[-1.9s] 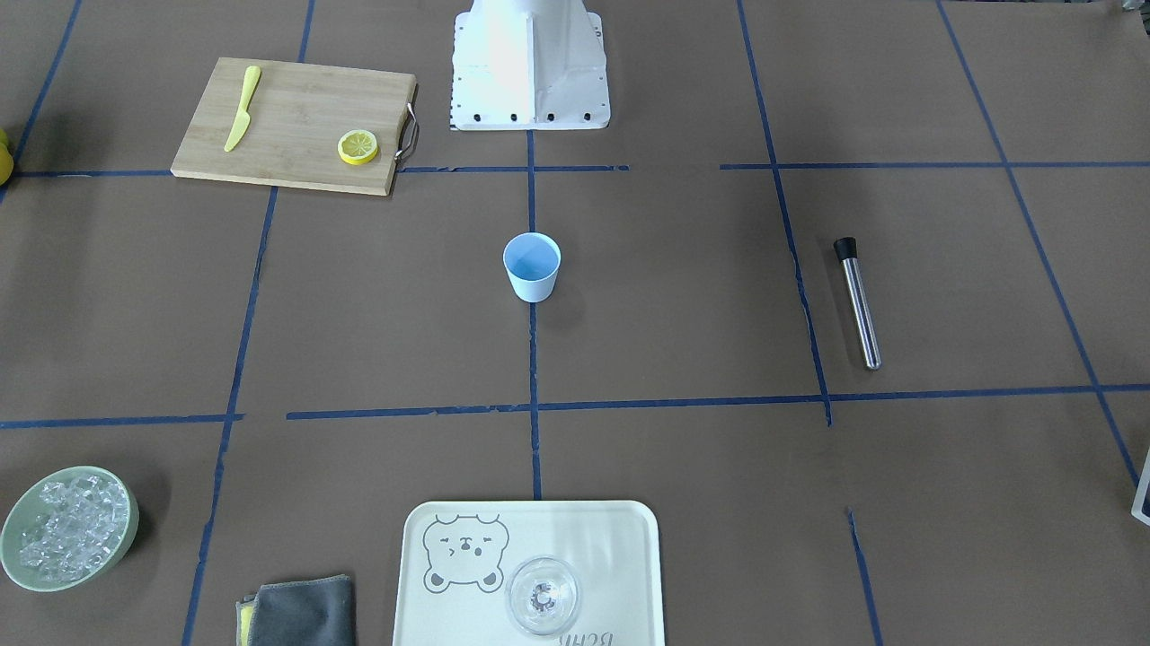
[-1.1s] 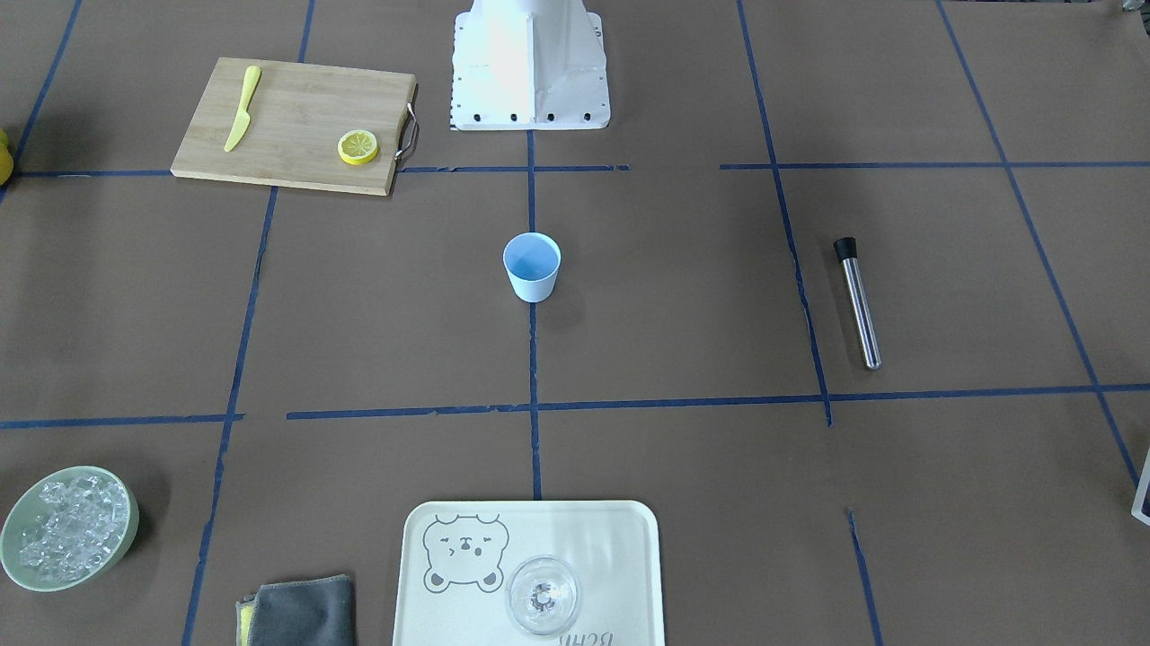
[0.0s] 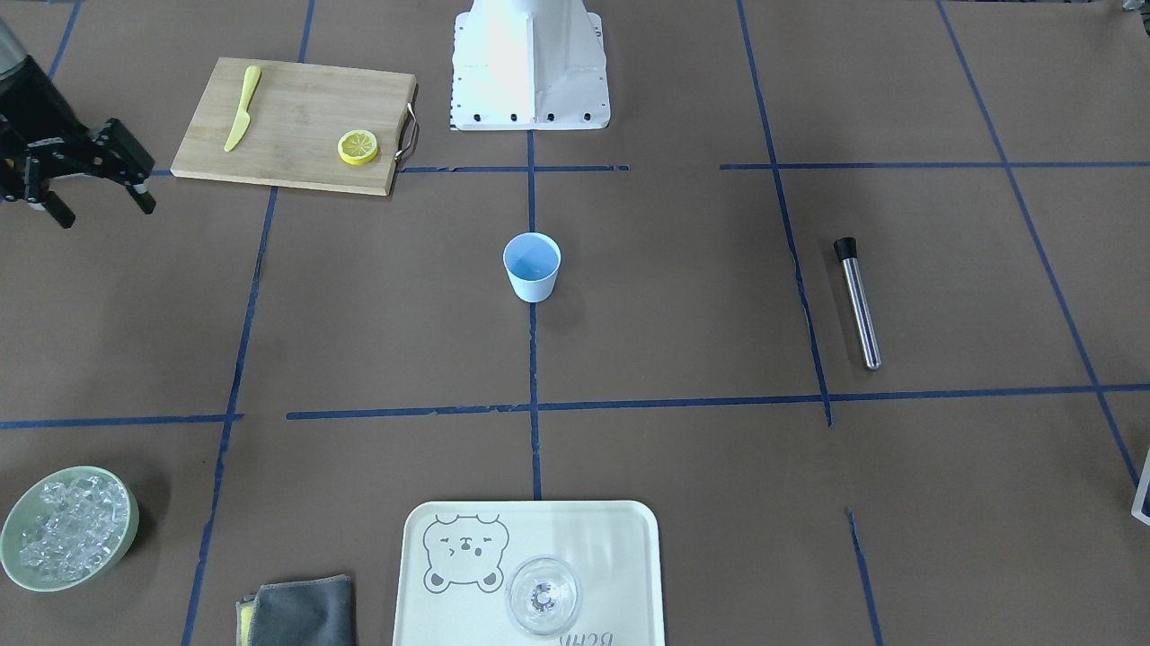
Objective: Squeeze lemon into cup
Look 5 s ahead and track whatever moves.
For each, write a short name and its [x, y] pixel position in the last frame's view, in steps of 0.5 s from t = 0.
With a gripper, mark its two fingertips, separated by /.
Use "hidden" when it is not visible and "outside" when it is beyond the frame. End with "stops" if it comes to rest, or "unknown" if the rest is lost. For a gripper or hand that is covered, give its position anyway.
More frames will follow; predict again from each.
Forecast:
yellow lemon half: [358, 147] [358, 147] [358, 147] [358, 147] [358, 147] [358, 147] [358, 147] [356, 148] [355, 146] [361, 137] [379, 137]
robot's right gripper: [145, 214]/[69, 226] [281, 187]/[216, 194] [346, 173]/[284, 176] [383, 156]/[324, 157] [385, 147]/[327, 147] [387, 151]/[331, 151] [385, 154]/[330, 153] [378, 157]/[338, 157] [378, 156]/[340, 156] [384, 144]/[345, 145] [383, 138]/[343, 139]

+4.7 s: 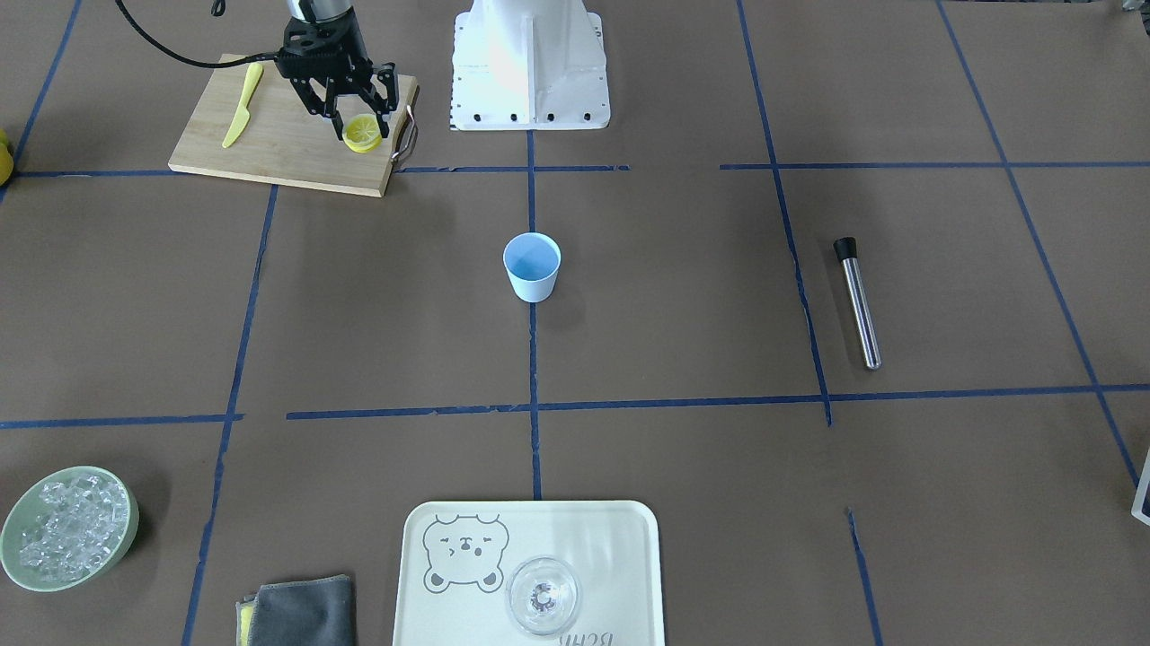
yellow lemon half: [363, 133] [391, 140] [420, 147] [461, 181] [507, 226] [531, 252] [528, 252] [532, 249] [532, 257] [532, 265] [532, 271]
robot's right gripper: [385, 141]/[346, 142] [388, 138]/[348, 138] [435, 150]/[392, 149] [501, 188]/[454, 184] [559, 245]/[511, 238] [552, 268]/[508, 259] [548, 264]/[507, 256] [558, 254]/[507, 246] [555, 232]/[483, 228] [413, 271]/[329, 282] [95, 312]/outside

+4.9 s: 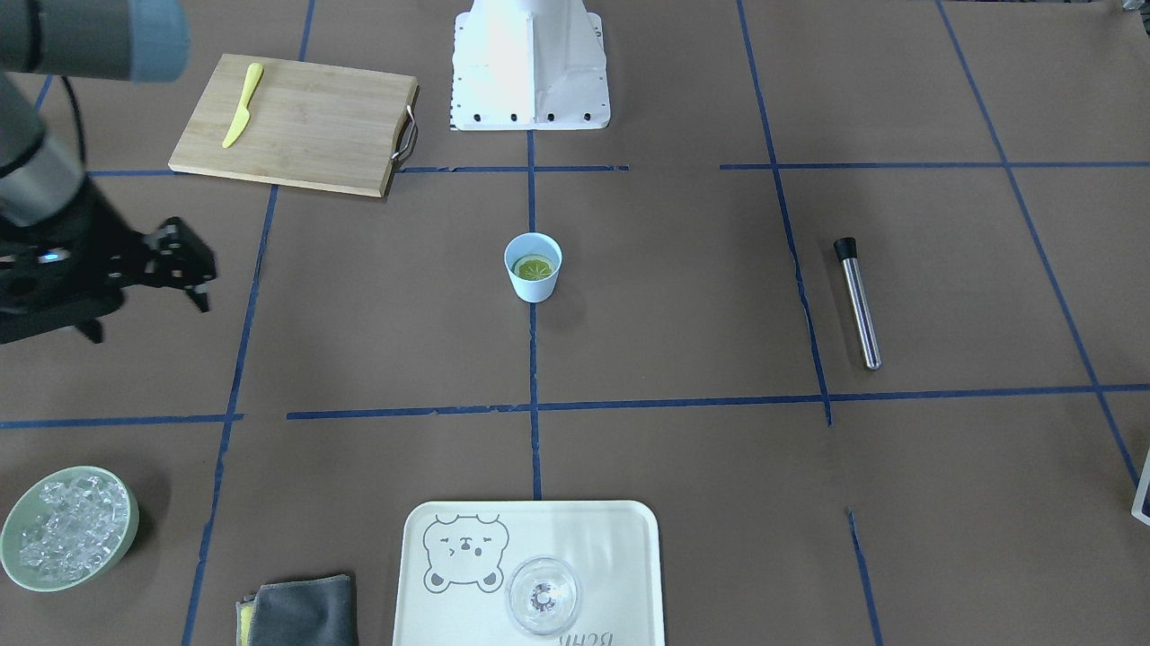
steel muddler with black tip: [857, 303] [857, 303] [857, 303] [857, 303] [857, 303] [857, 303] [857, 303] [853, 301] [849, 299] [780, 278] [684, 250]
robot's left gripper: outside outside/[1106, 227] [1036, 295]/[964, 273] [949, 329]/[901, 322] [924, 345]/[882, 341] [895, 337]/[855, 333] [871, 338]/[835, 332] [861, 336]/[840, 333] [859, 333]/[840, 329] [816, 332]/[794, 323] [741, 303]/[720, 286]
robot's right gripper: [199, 309]/[100, 336] outside outside outside outside outside outside outside outside outside outside

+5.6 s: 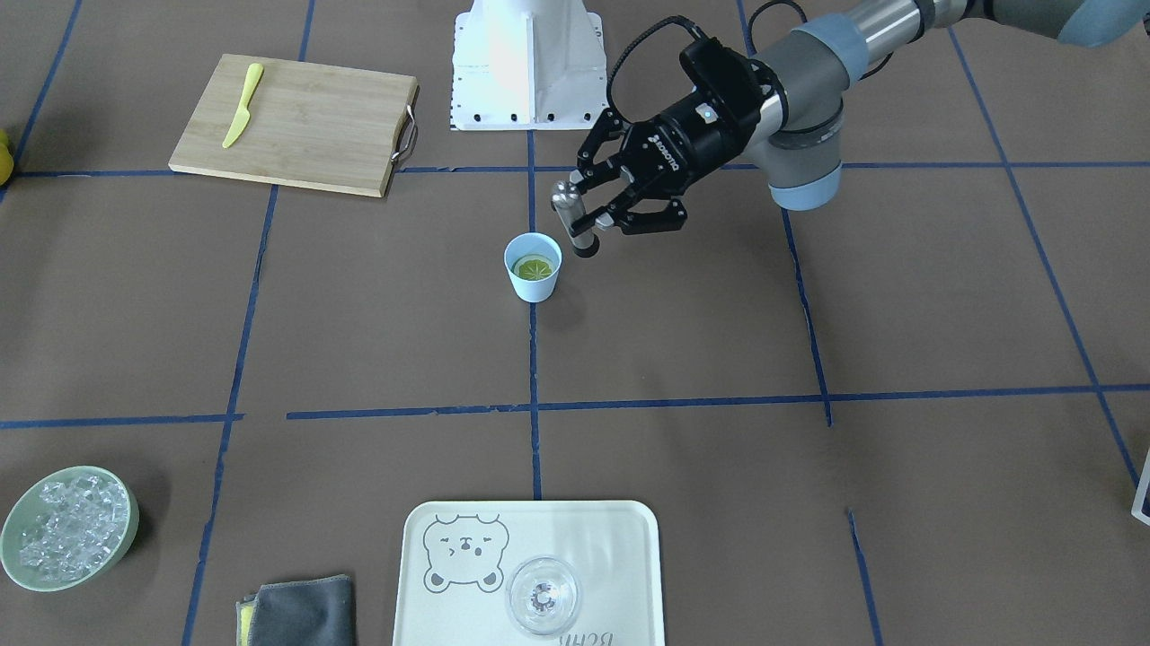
steel muddler with black tip: [575, 219] [553, 226] [531, 233] [522, 233] [519, 230] [531, 239] [550, 251] [640, 276] [741, 298] [801, 300] [861, 302]
robot's left gripper: [566, 231]/[551, 209] [520, 221]/[507, 202] [510, 231]/[498, 214] [514, 245]/[502, 230] [511, 244]/[499, 228] [504, 216]/[490, 198] [532, 250]/[516, 231] [611, 307]/[592, 290] [763, 333]/[741, 321] [871, 328]/[848, 325] [908, 328]/[887, 329]

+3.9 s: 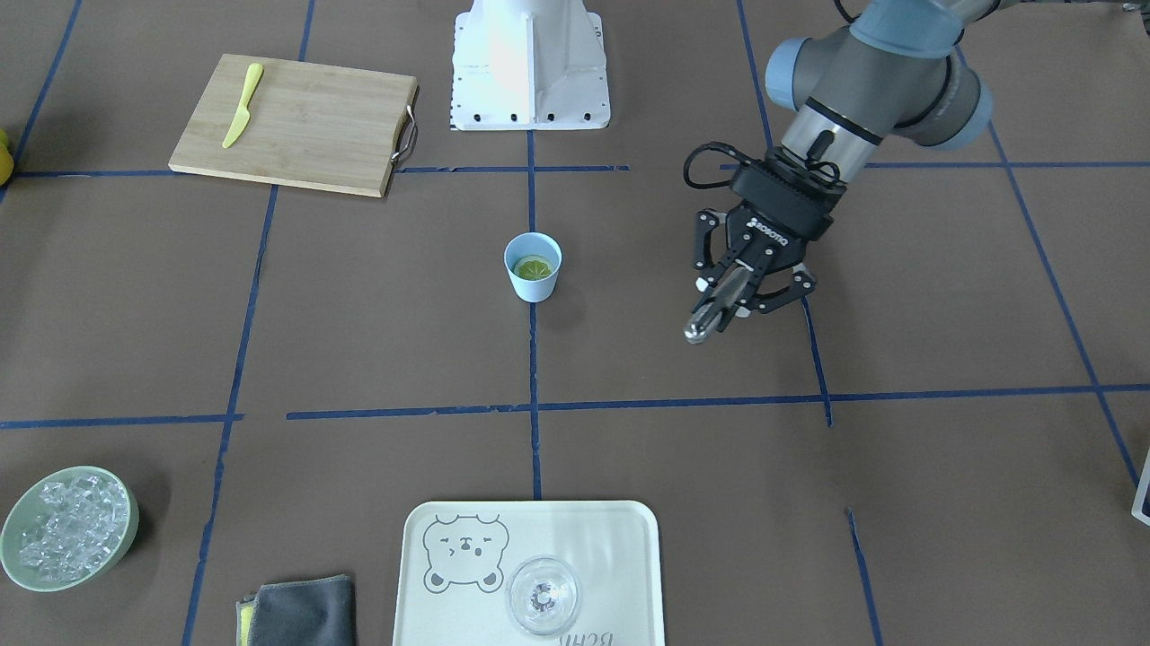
steel muddler with black tip: [724, 298] [784, 300] [844, 302] [893, 303] [879, 302] [865, 300] stops
robot's left gripper: [718, 331]/[697, 316] [850, 331]/[827, 326] [902, 326]/[881, 327] [910, 332]/[890, 335] [886, 329]/[867, 331] [878, 326]/[857, 328] [892, 323]/[841, 324] [974, 333]/[900, 325] outside/[1140, 300] outside outside

